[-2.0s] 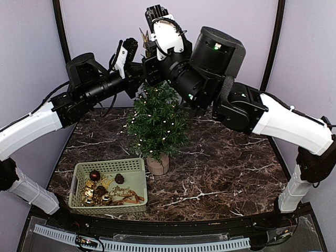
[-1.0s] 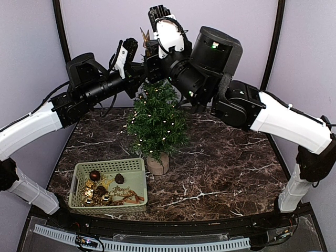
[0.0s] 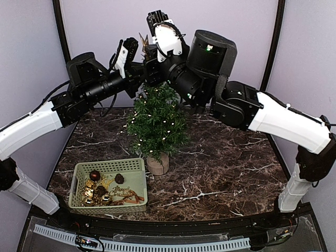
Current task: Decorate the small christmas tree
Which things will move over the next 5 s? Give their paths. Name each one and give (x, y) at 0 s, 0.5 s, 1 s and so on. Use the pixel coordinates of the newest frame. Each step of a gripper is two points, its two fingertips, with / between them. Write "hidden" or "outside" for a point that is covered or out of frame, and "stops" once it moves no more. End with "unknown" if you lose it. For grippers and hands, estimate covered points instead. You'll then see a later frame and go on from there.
gold star tree topper: (145, 47) (146, 50) (146, 50) (146, 50) (146, 51) (146, 51) (142, 49) (136, 54) stops
robot's left gripper: (153, 67)/(153, 67) (153, 67)/(153, 67) (151, 66)/(155, 69) (152, 70)/(155, 73) (153, 70)/(153, 71) (153, 70)/(153, 71) (152, 69)/(154, 71) (143, 70)/(151, 78) (118, 69)/(132, 77) (99, 131)/(112, 132) (93, 176)/(107, 173)
robot's right gripper: (146, 48)/(147, 48) (148, 51)/(148, 51) (147, 52)/(148, 52) (147, 52)/(147, 52) (148, 53)/(149, 53) (147, 53)/(148, 53) (142, 59)/(150, 56) (136, 69)/(161, 56) (153, 74)/(182, 60) (194, 100)/(216, 95) (222, 104)/(241, 106)

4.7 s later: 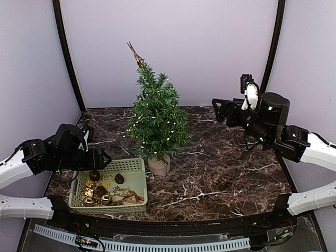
brown pine cone ornament: (100, 191) (100, 191) (107, 194) (110, 193) (111, 193) (111, 192) (111, 189) (112, 181) (113, 174) (120, 171) (133, 172)
robot's left gripper: (97, 161)/(111, 159) (94, 183)/(109, 179) (106, 188)/(118, 187) (115, 182)/(126, 182) (108, 188)/(118, 187) (106, 191)/(116, 191) (105, 189)/(116, 190) (106, 187)/(115, 188) (108, 171)/(116, 172) (117, 173)/(122, 176) (133, 169)/(137, 171)
robot's right gripper: (213, 100)/(233, 100) (223, 107)/(241, 109) (225, 109)/(243, 111) (225, 109)/(242, 112) (225, 110)/(242, 113) (225, 110)/(242, 113) (225, 109)/(242, 113) (225, 110)/(242, 113) (224, 110)/(241, 113) (216, 117)/(227, 115) (201, 144)/(206, 139)

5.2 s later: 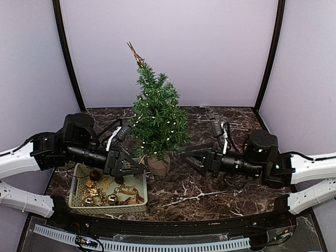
brown pine cone ornament: (139, 170) (136, 170) (137, 167) (135, 168) (139, 168) (145, 168) stops
robot's left gripper: (139, 168)/(142, 170) (136, 167)/(143, 168) (139, 163)/(144, 165) (133, 163)/(138, 165) (140, 166)/(146, 169) (144, 165)/(151, 167) stops
robot's right gripper: (181, 156)/(187, 150) (169, 148)/(178, 145) (168, 148)/(178, 146) (168, 148)/(178, 145) (168, 148)/(178, 145) (168, 148)/(178, 145) (165, 151)/(175, 148) (156, 154)/(165, 151) (156, 154)/(165, 151) (155, 154)/(163, 151) (155, 154)/(159, 153)

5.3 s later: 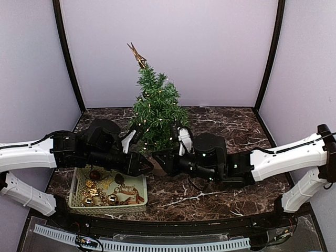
robot's left gripper: (145, 166)/(153, 168) (145, 166)/(153, 168) (145, 167)/(153, 169) (145, 167)/(153, 169) (146, 167)/(153, 169) (147, 166)/(154, 168) (147, 167)/(154, 169) (148, 165)/(155, 167) (148, 165)/(156, 167) (148, 163)/(156, 165) (148, 161)/(157, 162)

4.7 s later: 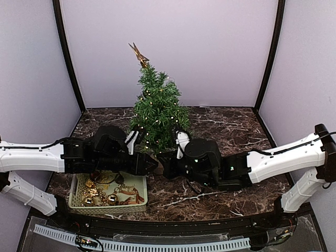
gold star tree topper: (140, 56) (140, 55) (139, 55) (139, 55) (140, 55) (140, 55) (140, 55) (140, 55) (140, 54) (147, 53) (151, 47)
small christmas tree: (160, 120) (160, 119) (160, 119) (160, 119) (160, 119) (160, 119) (160, 119) (160, 119) (160, 119) (165, 117) (169, 111)
brown pine cone ornament: (151, 166) (150, 165) (152, 166) (153, 168) (156, 167) (156, 166) (156, 166) (156, 166) (157, 166) (164, 164) (150, 150)
robot's left gripper: (149, 162)/(157, 164) (148, 161)/(156, 162) (149, 162)/(158, 162) (146, 165)/(157, 166) (139, 165)/(149, 169) (119, 159)/(126, 157) (127, 150)/(132, 147) (138, 153)/(143, 150) (148, 158)/(152, 154) (154, 158)/(157, 155) (163, 147)/(166, 145)
robot's right gripper: (158, 156)/(158, 156) (159, 155)/(159, 155) (158, 155)/(160, 154) (159, 152)/(164, 151) (160, 152)/(170, 149) (195, 134)/(205, 134) (201, 144)/(209, 147) (176, 149)/(184, 152) (167, 153)/(174, 156) (170, 154)/(174, 157) (177, 152)/(181, 155)

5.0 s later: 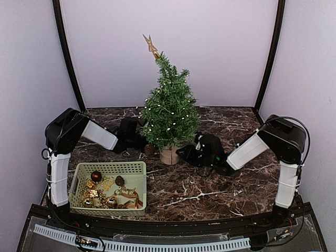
light green plastic basket: (109, 188) (109, 188) (109, 188) (108, 188) (116, 190) (130, 192) (142, 195) (142, 195) (142, 194) (142, 192) (142, 190)
robot's left gripper: (164, 147)/(167, 145) (164, 143)/(167, 142) (125, 129)/(131, 126) (124, 160)/(130, 156) (140, 194)/(148, 191) (170, 197)/(179, 196) (172, 196)/(180, 197) (123, 174)/(133, 171) (98, 184)/(110, 180) (107, 194)/(110, 193) (109, 187)/(112, 187)
robot's right gripper: (177, 152)/(181, 155) (182, 148)/(187, 152) (194, 143)/(204, 150) (196, 146)/(208, 151) (196, 144)/(208, 150) (199, 142)/(211, 147) (202, 143)/(214, 146) (158, 168)/(171, 161) (125, 189)/(137, 178) (128, 196)/(139, 186) (116, 190)/(126, 181)

